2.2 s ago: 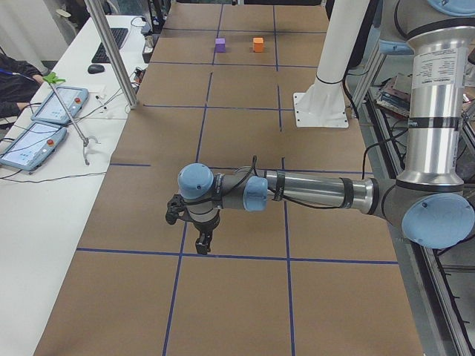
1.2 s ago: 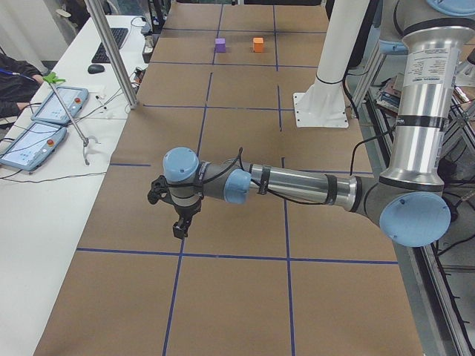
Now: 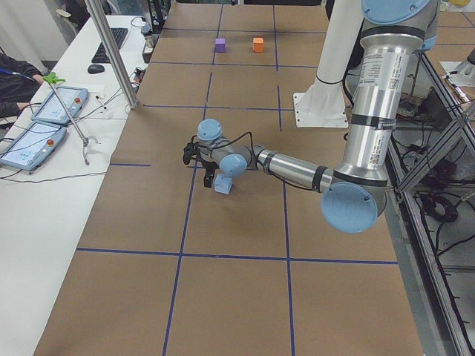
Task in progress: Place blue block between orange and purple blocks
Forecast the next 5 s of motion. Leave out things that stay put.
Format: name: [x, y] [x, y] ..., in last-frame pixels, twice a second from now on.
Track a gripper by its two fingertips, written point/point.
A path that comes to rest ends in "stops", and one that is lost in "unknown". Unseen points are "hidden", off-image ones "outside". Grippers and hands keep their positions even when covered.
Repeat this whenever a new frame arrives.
light blue block: [223, 183] [224, 183] [224, 182] [228, 157] [233, 125] [237, 104] stops
left gripper: [207, 187]/[209, 179] [212, 187]/[215, 180] [218, 188]/[220, 180] [224, 163]/[225, 155] [230, 131]/[231, 124] [235, 110]/[235, 103] [231, 113]/[232, 105] [214, 122]/[216, 116] [197, 132]/[200, 129] [195, 194]/[199, 191] [194, 252]/[199, 248]

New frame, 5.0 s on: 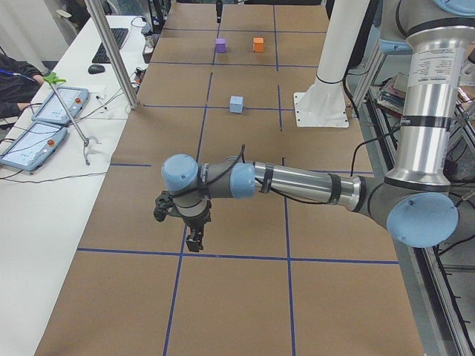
light blue block: [236, 105] [236, 105] [236, 105] [236, 105] [236, 105] [236, 105] [235, 99] [230, 76] [225, 53] [229, 45] [236, 42]
left gripper: [193, 251]/[198, 248] [199, 255]/[204, 250] [205, 258]/[209, 253] stops
right gripper: [219, 23]/[219, 21] [224, 47]/[224, 44] [228, 71]/[228, 67] [230, 84]/[230, 80] [231, 98]/[232, 93] [233, 108]/[233, 102] [232, 105]/[233, 99] [228, 81]/[229, 75] [224, 57]/[224, 52] [228, 49]/[228, 44] [235, 46]/[235, 42]

